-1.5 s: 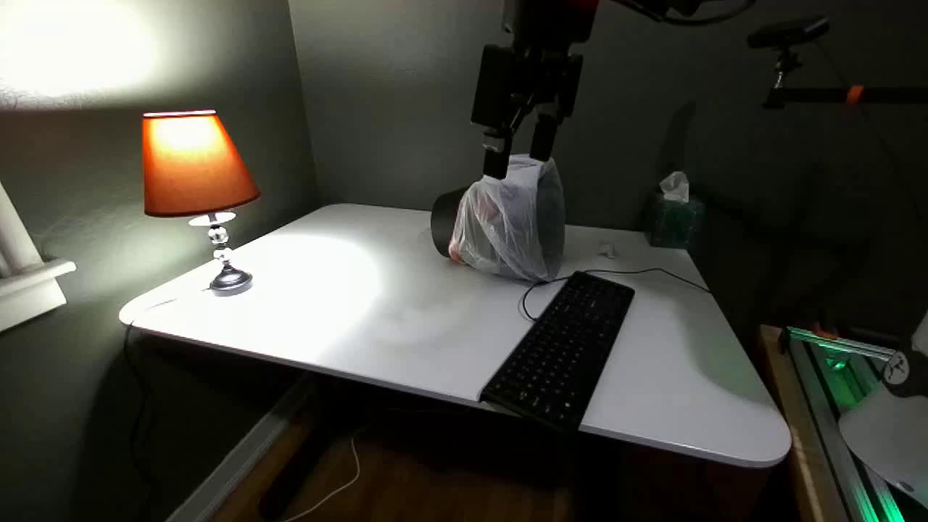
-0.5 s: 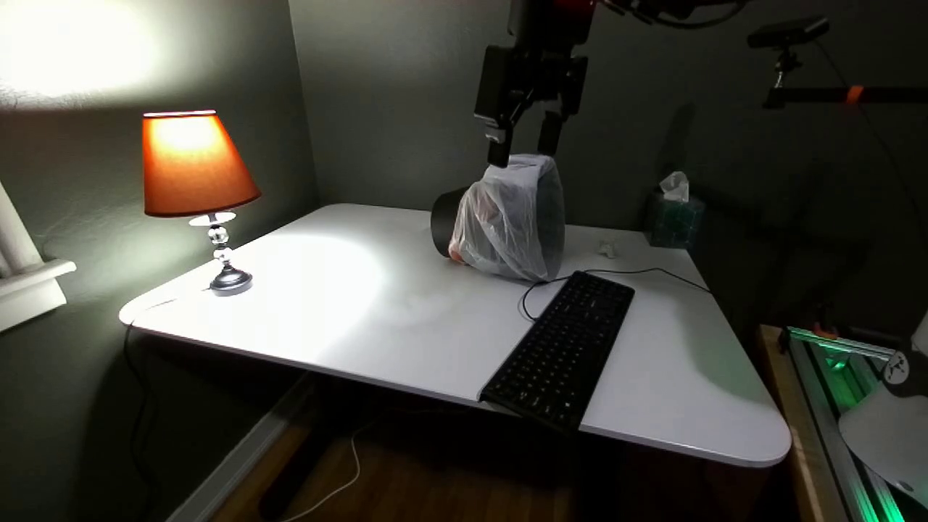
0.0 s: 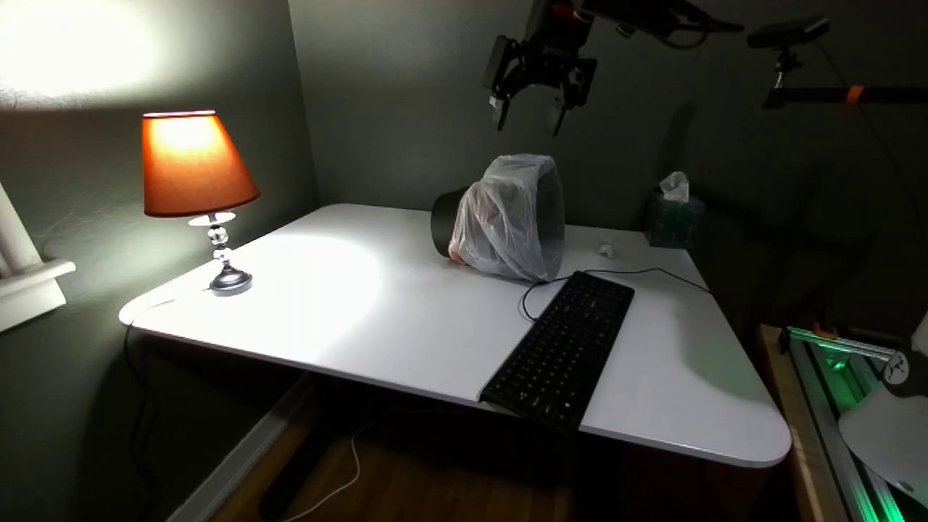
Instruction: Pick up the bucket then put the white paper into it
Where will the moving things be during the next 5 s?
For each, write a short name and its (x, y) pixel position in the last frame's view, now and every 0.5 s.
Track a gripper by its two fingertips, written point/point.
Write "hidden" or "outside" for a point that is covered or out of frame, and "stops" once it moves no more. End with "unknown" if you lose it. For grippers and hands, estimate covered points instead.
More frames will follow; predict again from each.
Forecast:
gripper: (549, 133)/(499, 129) (570, 138)/(522, 126) (582, 138)/(534, 124) (590, 133)/(545, 115) (587, 142)/(548, 120) (572, 159)/(536, 134) (568, 162)/(534, 138) (563, 170)/(529, 148) (554, 173)/(523, 153) (544, 173)/(532, 165) (539, 164)/(535, 161)

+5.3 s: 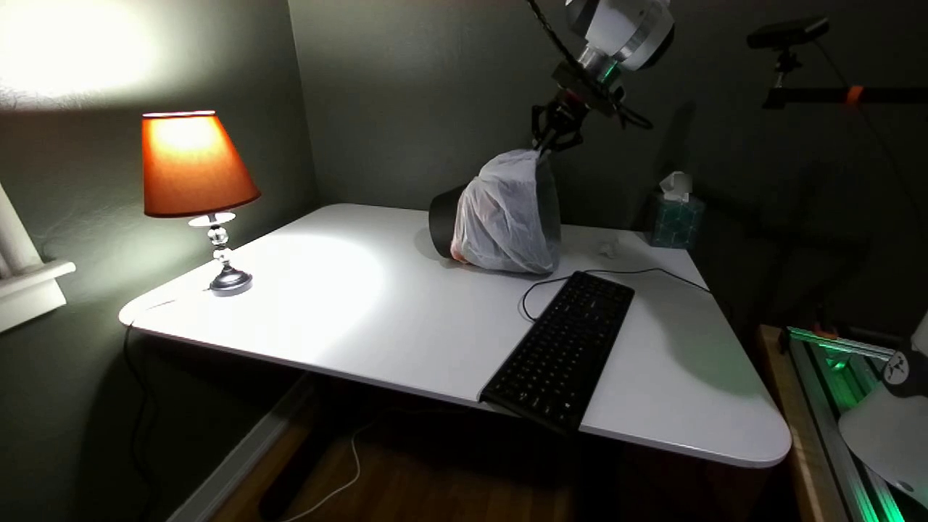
gripper: (536, 161)/(532, 159) (535, 158)/(531, 156) (541, 151)/(537, 151) (545, 140)/(524, 140) (570, 135)/(531, 127) (569, 135)/(530, 128) (565, 152)/(530, 138) (550, 163)/(520, 143) (538, 173)/(512, 148) (532, 180)/(507, 154) (523, 181)/(509, 167)

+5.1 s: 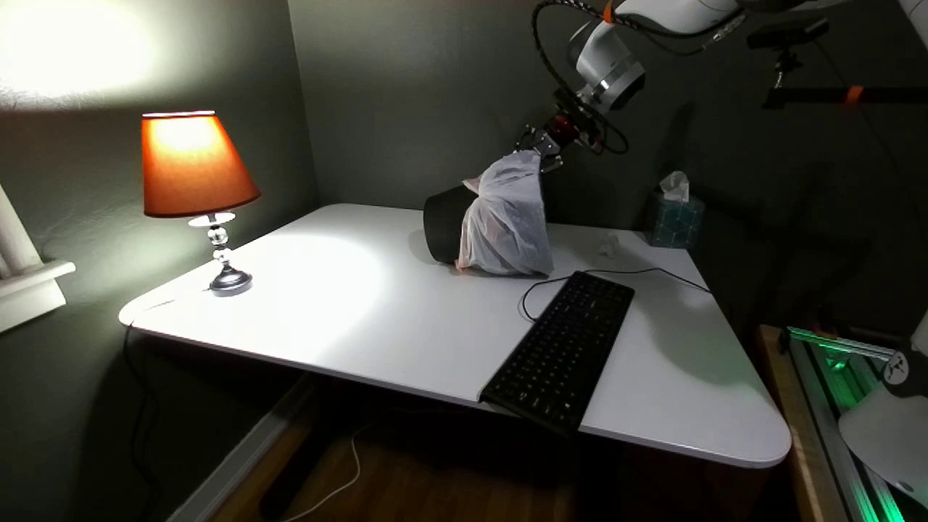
black bucket with white plastic liner: (492, 216) (493, 214) (494, 212) (496, 206) (494, 202) (505, 198) (516, 194) (542, 197) stops
gripper: (521, 180)/(510, 168) (512, 170)/(509, 167) (508, 166)/(506, 164) (500, 156)/(496, 154) (486, 152)/(483, 150) (475, 149)/(471, 149) (483, 158)/(479, 159) (505, 177)/(502, 179) (506, 162)/(490, 175) (505, 127)/(476, 143) (527, 117)/(491, 123)

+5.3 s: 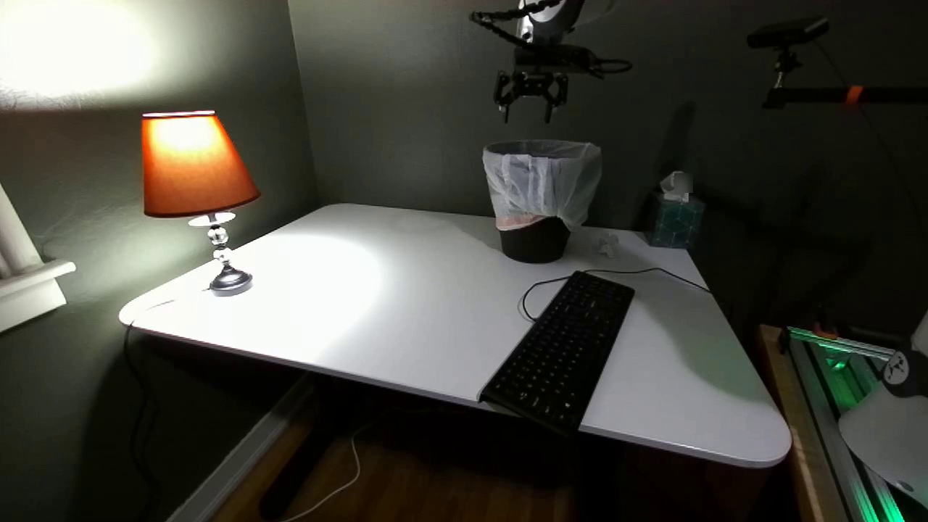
gripper: (545, 120)/(507, 121) (581, 125)/(543, 115) (614, 131)/(580, 116) (626, 152)/(598, 134) (639, 165)/(612, 148) (653, 177)/(625, 161) (653, 183)/(627, 167) (645, 204)/(621, 188) (640, 221)/(618, 206) (643, 232)/(623, 217) (640, 239)/(621, 223)

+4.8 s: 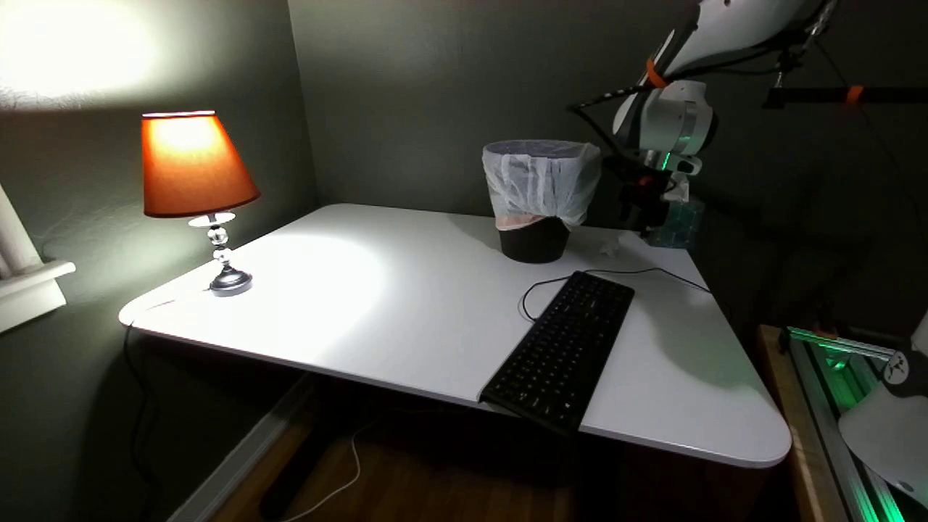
crumpled white paper: (606, 248) (606, 248) (606, 248) (606, 248) (606, 248) (606, 248) (612, 243) (618, 239) (624, 230) (627, 196) (629, 161)
gripper: (644, 237)/(624, 221) (632, 239)/(617, 226) (623, 237)/(619, 234) (618, 235)/(615, 233) (621, 239)/(606, 229) (622, 242)/(600, 229) (611, 242)/(603, 237) (613, 239)/(613, 238) (624, 221)/(624, 221) (631, 189)/(631, 189) (634, 154)/(634, 154)

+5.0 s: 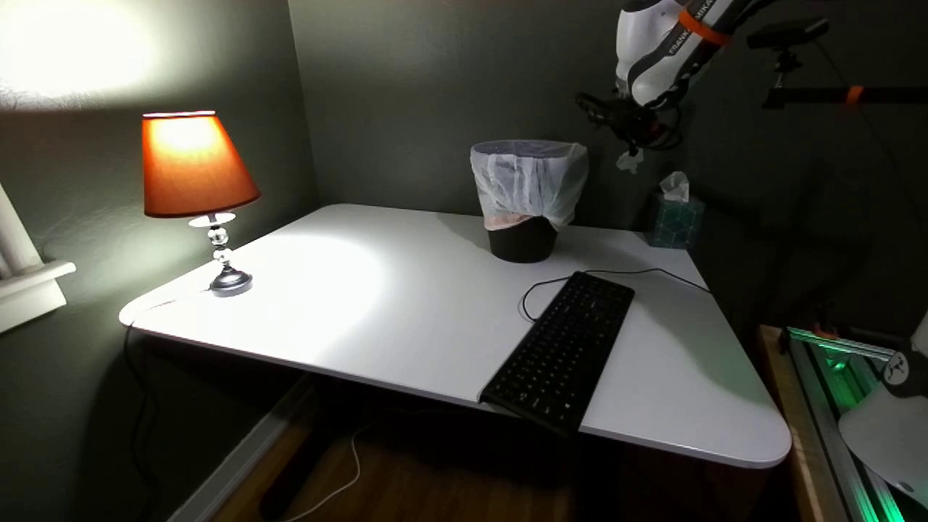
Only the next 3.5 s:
crumpled white paper: (629, 161) (604, 141) (579, 121) (553, 114) (541, 115) (538, 115) hidden hidden
gripper: (634, 154)/(634, 154) (623, 120)/(622, 120) (591, 104)/(591, 104) (573, 103)/(562, 105) (582, 97)/(551, 105) (586, 95)/(549, 105) (591, 89)/(554, 94) (600, 81)/(563, 86)

